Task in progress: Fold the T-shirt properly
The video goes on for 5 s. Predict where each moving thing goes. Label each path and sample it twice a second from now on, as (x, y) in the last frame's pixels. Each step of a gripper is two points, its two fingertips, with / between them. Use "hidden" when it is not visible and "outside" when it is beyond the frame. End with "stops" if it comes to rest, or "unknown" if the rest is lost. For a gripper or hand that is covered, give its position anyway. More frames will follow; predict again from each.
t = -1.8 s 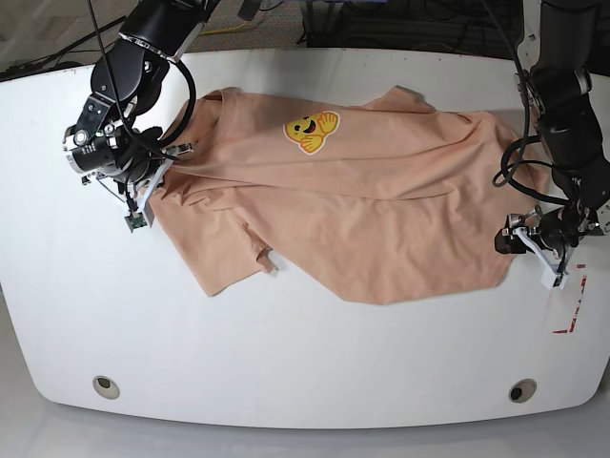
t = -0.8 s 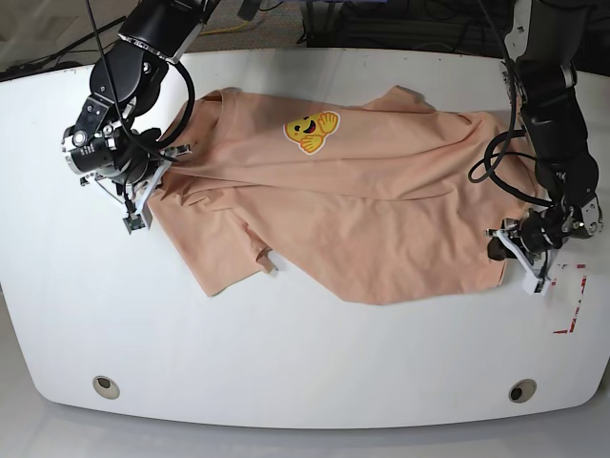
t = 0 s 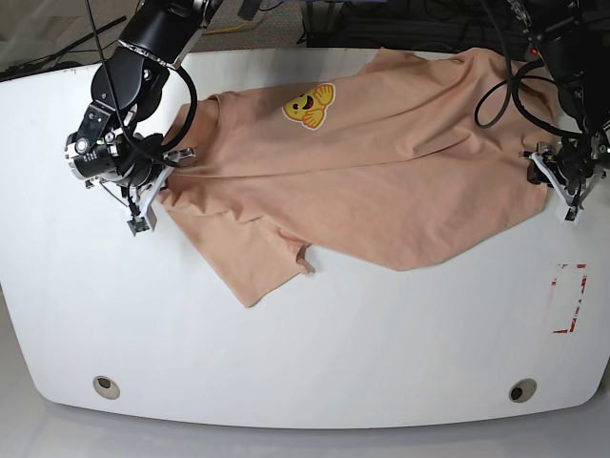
peach T-shirt with emoji print: (362, 164) (362, 164) (362, 164) (361, 194) (357, 230) (353, 267) (350, 303) (345, 252) (341, 194) stops
robot's left gripper: (544, 188)/(533, 186) (545, 199)/(521, 196) (515, 213)/(514, 213) (528, 246)/(527, 246) (582, 350)/(581, 350) outside outside (566, 215)/(565, 215) (560, 167)/(547, 161) (562, 134)/(539, 121) (563, 133)/(542, 121)
robot's right gripper: (160, 187)/(159, 187) (163, 183)/(162, 183) (161, 186)/(160, 186) (139, 251)/(138, 251) (115, 381)/(114, 381) outside (108, 400)/(107, 400) (135, 220)/(134, 221) (164, 157)/(151, 160) (163, 106)/(147, 111) (151, 119)/(135, 123)

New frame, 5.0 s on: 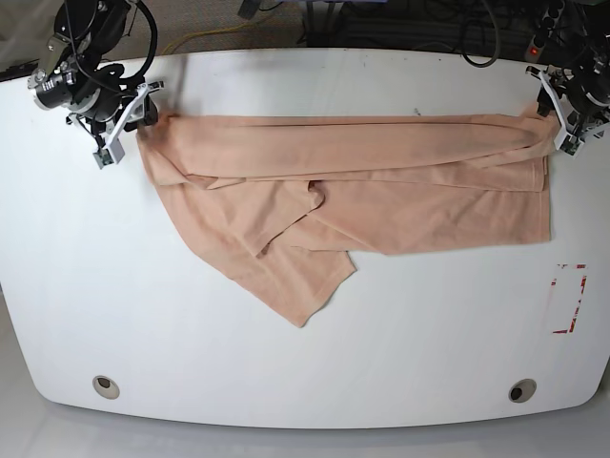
peach T-shirt with emoji print: (338, 193) (338, 193) (338, 193) (338, 193) (338, 193) (340, 191) (347, 180) (352, 171) (351, 165) (349, 160) (348, 158)
robot's left gripper: (563, 133)/(542, 121) (567, 145)/(545, 134) (559, 164)/(537, 153) (547, 167)/(524, 157) (542, 164)/(540, 163) (542, 172)/(541, 172) (564, 163)/(563, 163) (559, 120)/(559, 119) (561, 111)/(547, 98) (570, 147)/(541, 119) (567, 126)/(541, 104)
robot's right gripper: (151, 119)/(135, 123) (166, 142)/(150, 145) (168, 168)/(154, 170) (166, 174)/(161, 175) (164, 173)/(162, 173) (157, 173)/(155, 173) (165, 154)/(164, 155) (172, 108)/(171, 109) (164, 88)/(141, 97) (188, 114)/(165, 126) (204, 96)/(178, 107)

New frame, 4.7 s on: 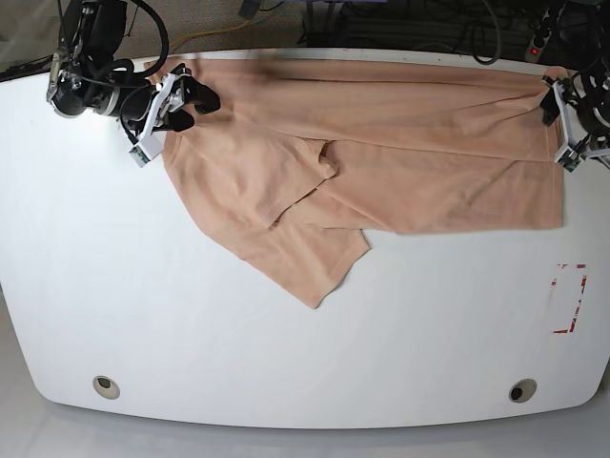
robot's left gripper: (578, 156)/(547, 130) (565, 127)/(539, 106) (567, 136)/(542, 114) (584, 186)/(553, 171) (599, 195)/(568, 188) (600, 200)/(569, 194) (593, 215)/(556, 208) (567, 239)/(532, 235) (566, 226)/(532, 224) (544, 236)/(526, 235) (535, 251)/(534, 251)
robot's right gripper: (212, 112)/(189, 125) (193, 101)/(166, 113) (166, 113)/(138, 125) (167, 162)/(138, 174) (182, 239)/(155, 245) (221, 243)/(197, 248) (245, 241)/(235, 243) (241, 240)/(237, 241) (241, 240)/(237, 241) (240, 240)/(237, 241) (223, 266)/(223, 266)

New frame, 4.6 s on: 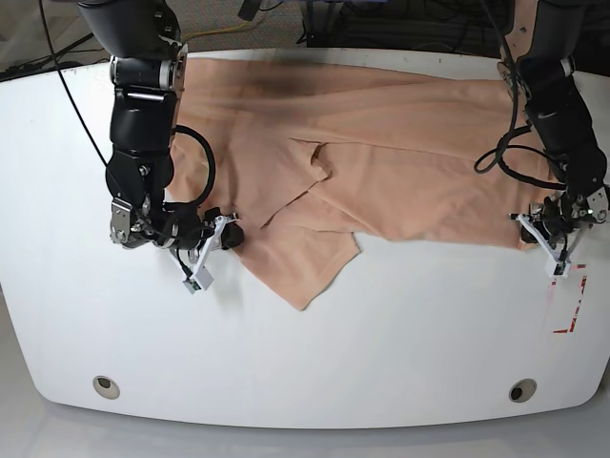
peach T-shirt with emoji print: (345, 161) (342, 168) (338, 175) (336, 179) (337, 175) stops
robot's left gripper: (530, 239)/(527, 239) (544, 263)/(543, 263) (556, 254)/(556, 254) (551, 210)/(550, 210) (560, 185)/(537, 174) (570, 220)/(534, 201) (546, 191)/(515, 174) (539, 187)/(512, 174) (538, 186)/(511, 173) (537, 181)/(510, 167) (537, 181)/(510, 167)
robot's right gripper: (239, 241)/(235, 242) (214, 272)/(213, 273) (193, 264)/(192, 264) (204, 193)/(204, 193) (217, 153)/(197, 164) (204, 204)/(178, 217) (192, 216)/(166, 224) (184, 203)/(161, 209) (197, 234)/(172, 242) (233, 240)/(210, 245) (255, 242)/(232, 245)

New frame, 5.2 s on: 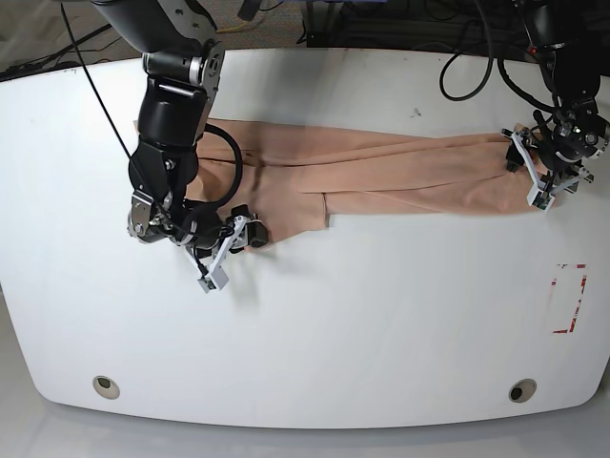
peach T-shirt with emoji print: (334, 175) (336, 173) (338, 172) (339, 172) (340, 171) (340, 171) (340, 171) (340, 171) (326, 172) (310, 174) (294, 175)
robot's left gripper: (537, 181)/(510, 167) (536, 184)/(509, 170) (536, 184)/(509, 170) (536, 184)/(509, 171) (536, 184)/(509, 171) (572, 194)/(537, 189) (565, 169)/(534, 171) (536, 178)/(516, 178) (512, 180)/(509, 180) (424, 199)/(421, 197) (377, 221)/(372, 215)
robot's right gripper: (263, 240)/(242, 244) (231, 233)/(229, 233) (211, 185)/(209, 185) (194, 163)/(186, 166) (231, 167)/(200, 179) (258, 159)/(231, 168) stops

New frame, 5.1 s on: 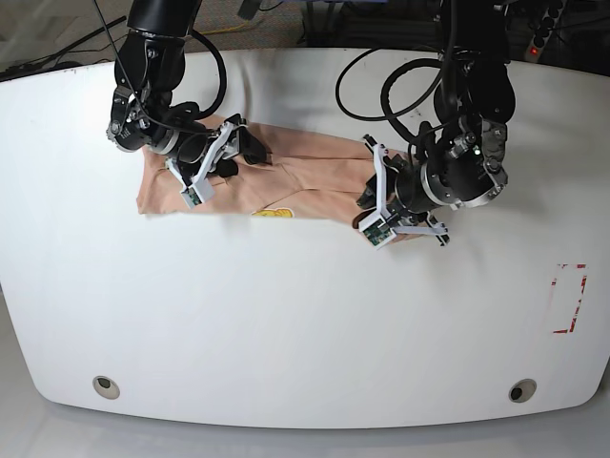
peach T-shirt with emoji print: (291, 176) (292, 175) (293, 173) (292, 172) (292, 172) (288, 174) (274, 173) (270, 172) (270, 172) (271, 173) (275, 176)
robot's left gripper: (366, 217)/(360, 210) (338, 229)/(308, 187) (431, 246)/(397, 209) (520, 222)/(483, 194) (547, 210)/(508, 185) (543, 211)/(504, 185) (530, 210)/(492, 183) (487, 222)/(453, 189) (414, 258)/(380, 221) (394, 215)/(390, 211) (400, 207)/(397, 205)
robot's right gripper: (258, 160)/(233, 169) (258, 160)/(233, 169) (264, 174)/(239, 185) (314, 186)/(291, 199) (360, 190)/(338, 203) (351, 205)/(350, 206) (315, 209)/(314, 210) (302, 209)/(279, 224) (230, 221)/(204, 230) (141, 192)/(119, 189) (147, 163)/(122, 155)

